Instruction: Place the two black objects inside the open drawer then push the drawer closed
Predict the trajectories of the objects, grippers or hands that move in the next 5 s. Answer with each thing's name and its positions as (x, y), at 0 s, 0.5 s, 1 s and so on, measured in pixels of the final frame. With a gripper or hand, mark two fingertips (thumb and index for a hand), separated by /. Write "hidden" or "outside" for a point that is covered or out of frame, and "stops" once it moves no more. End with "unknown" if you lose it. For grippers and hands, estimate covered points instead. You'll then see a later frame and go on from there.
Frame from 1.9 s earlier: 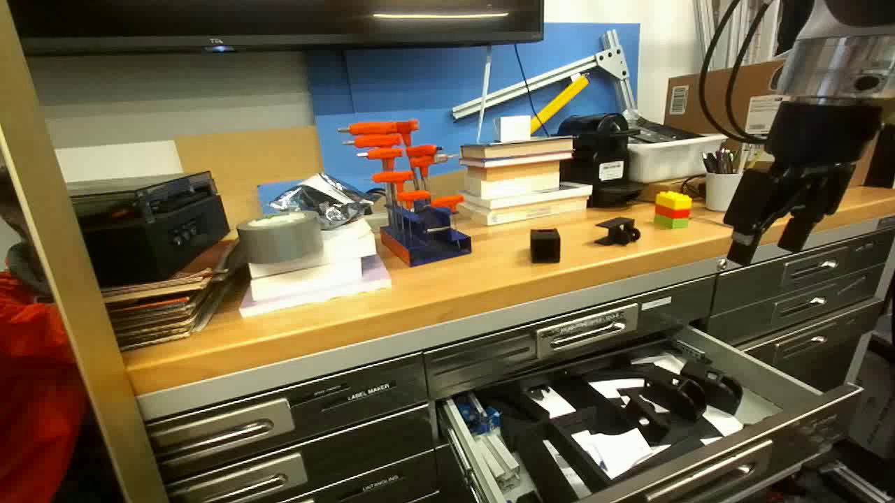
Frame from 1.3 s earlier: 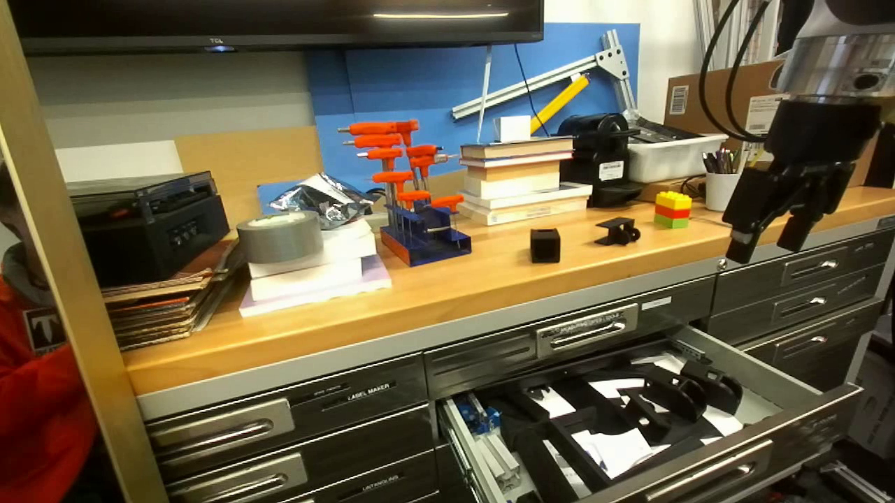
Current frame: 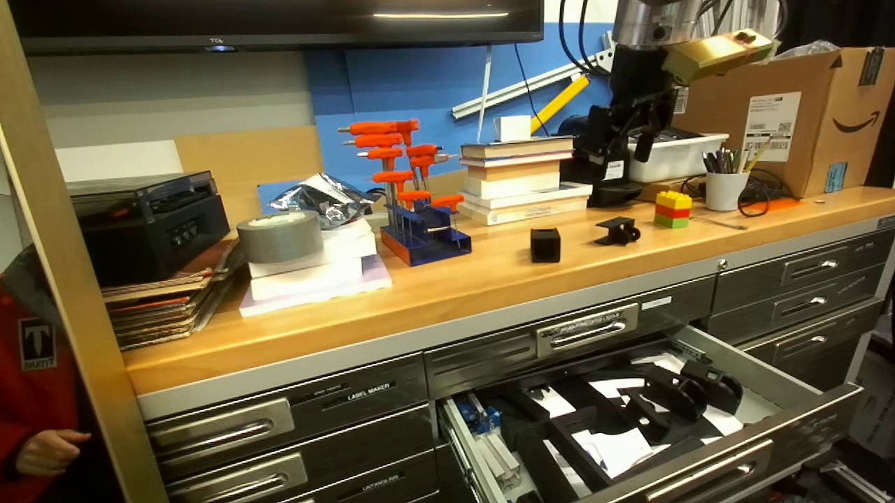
black plastic bracket: (617, 231) (617, 231) (617, 231) (617, 231) (618, 232) (624, 233) (633, 234) (642, 236) (665, 270) (680, 334) (684, 393)
human hand: (89, 436)/(78, 453) (100, 439)/(91, 456) (102, 440)/(94, 457) (102, 441)/(94, 458) (101, 444)/(92, 460) (99, 444)/(91, 460) (97, 443)/(90, 459) (95, 442)/(90, 457) (76, 456)/(65, 472) (57, 467)/(41, 483) (49, 469)/(31, 483)
gripper: (640, 160)/(601, 177) (632, 177)/(600, 192) (633, 200)/(606, 212) (633, 221)/(606, 232) (634, 223)/(607, 234) (629, 231)/(604, 241) (631, 232)/(606, 242) (654, 236)/(624, 243) (686, 248)/(649, 252) (701, 339)/(659, 345) (709, 388)/(663, 393)

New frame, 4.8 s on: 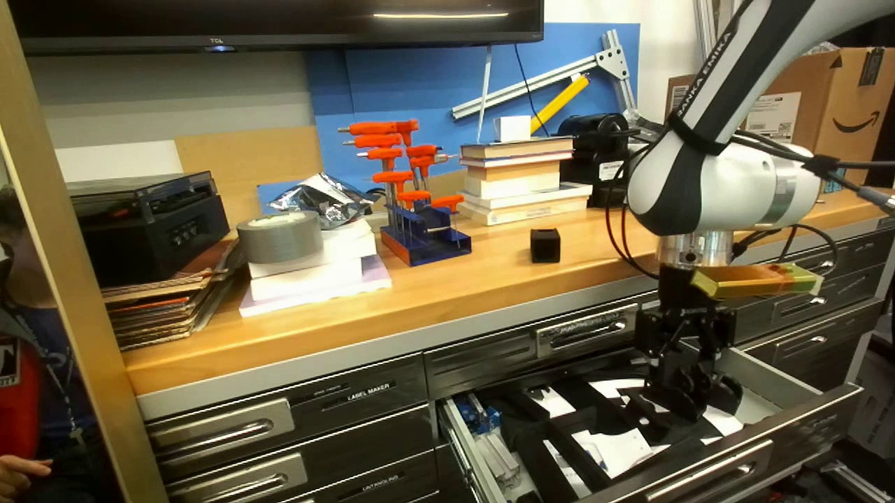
black plastic bracket: (681, 387) (689, 403) (694, 417) stops
gripper: (702, 373)/(658, 380) (719, 403)/(671, 407) (726, 413)/(671, 418) (725, 407)/(669, 411) (728, 352)/(670, 354) (703, 245)/(645, 246) (630, 170)/(567, 166) (570, 182)/(507, 176) (554, 194)/(498, 193) (571, 204)/(521, 207) (570, 233)/(521, 237)

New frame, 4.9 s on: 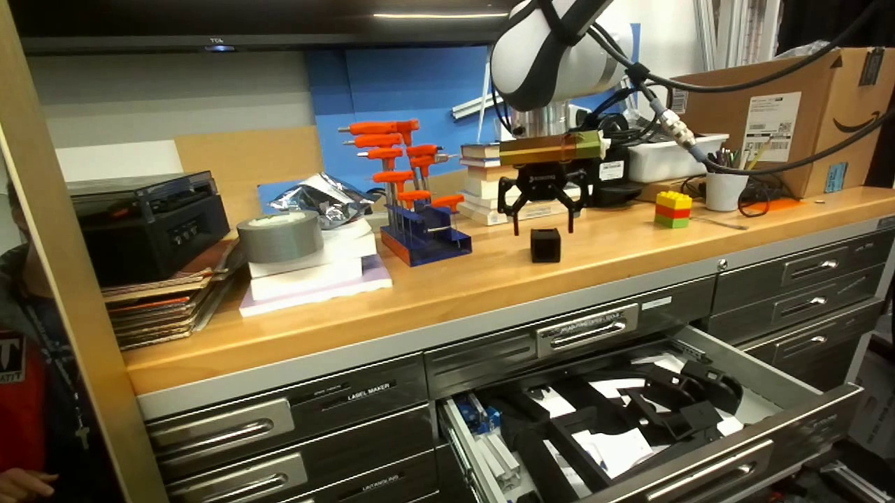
black cube: (545, 246) (545, 246) (545, 246) (546, 246) (550, 245) (578, 242) (622, 246) (656, 257) (682, 264) (695, 294) (706, 326)
gripper: (569, 230)/(520, 233) (572, 239)/(523, 243) (572, 241)/(523, 245) (570, 247)/(524, 252) (560, 249)/(531, 252) (585, 244)/(554, 246) (645, 258)/(611, 254) (661, 267)/(627, 256) (695, 279)/(660, 264) (720, 305)/(684, 289) (730, 339)/(695, 322)

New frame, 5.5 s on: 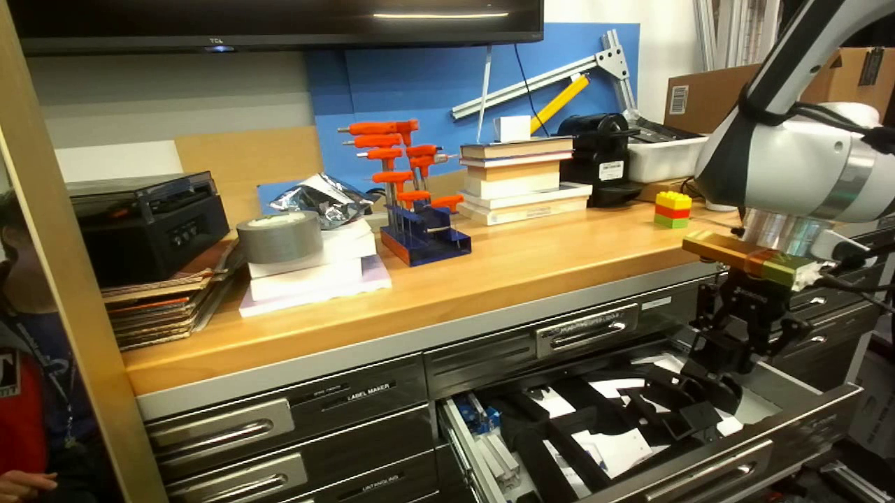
black plastic bracket: (689, 421) (689, 421) (689, 421) (689, 421) (689, 421) (689, 421) (689, 421) (689, 421) (681, 414) (658, 398) (628, 374)
black cube: (716, 356) (721, 372) (719, 383) (729, 400) (743, 409) (743, 409) (743, 409) (743, 409) (732, 402) (704, 383) (668, 362)
metal drawer with silver handle: (643, 426) (643, 426) (643, 426) (643, 426) (643, 426) (643, 426) (643, 426) (643, 426) (637, 424) (620, 417) (600, 404)
gripper: (744, 372)/(709, 353) (747, 390)/(713, 370) (743, 388)/(702, 364) (762, 390)/(704, 357) (805, 399)/(737, 362) (848, 424)/(768, 390) (843, 426)/(761, 394) (814, 436)/(737, 406) (786, 441)/(715, 406) (733, 424)/(680, 379) (686, 409)/(645, 364)

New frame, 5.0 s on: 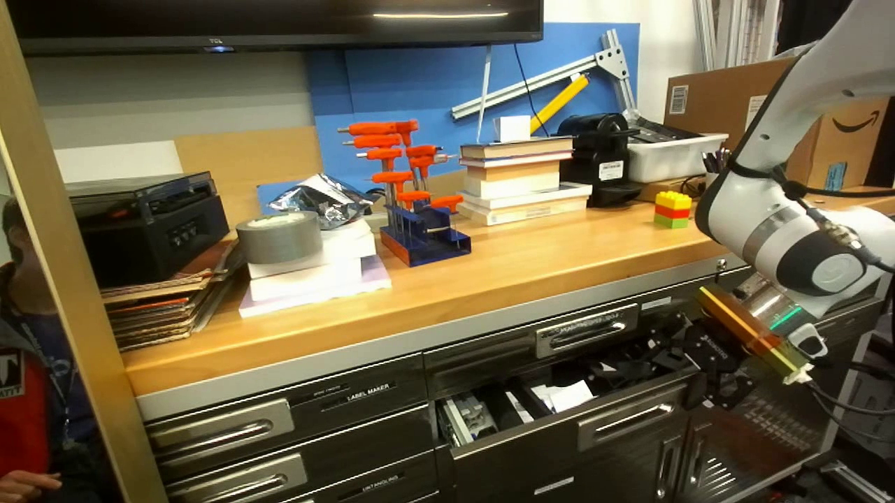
metal drawer with silver handle: (600, 404) (594, 398) (594, 398) (594, 398) (592, 397) (588, 393) (582, 387) stops
gripper: (686, 409)/(645, 364) (686, 381)/(648, 337) (750, 393)/(697, 347) (788, 468)/(712, 425) (745, 437)/(674, 410) (721, 426)/(654, 402) (658, 428)/(601, 399) (645, 427)/(592, 396) (686, 423)/(627, 393) (750, 393)/(679, 379) (782, 313)/(716, 321)

